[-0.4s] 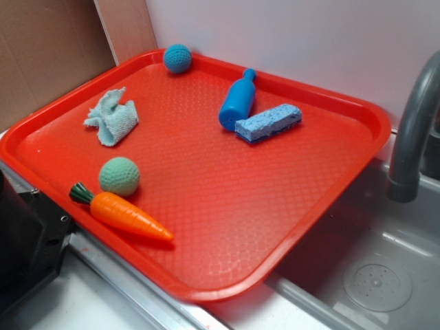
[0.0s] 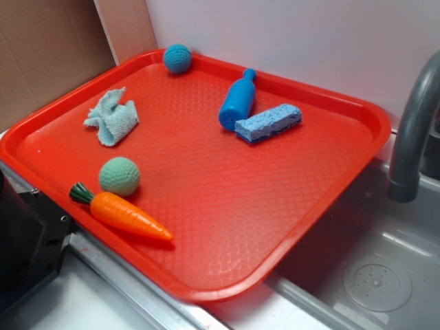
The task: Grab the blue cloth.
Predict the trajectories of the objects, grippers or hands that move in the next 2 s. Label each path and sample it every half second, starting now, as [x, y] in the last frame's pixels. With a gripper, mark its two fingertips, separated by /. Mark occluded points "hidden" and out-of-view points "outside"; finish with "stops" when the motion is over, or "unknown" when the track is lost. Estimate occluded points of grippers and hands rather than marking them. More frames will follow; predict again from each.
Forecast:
robot's right gripper: outside [56, 42]/[108, 45] [85, 88]/[135, 82] [92, 116]/[139, 116] [105, 118]/[136, 118]

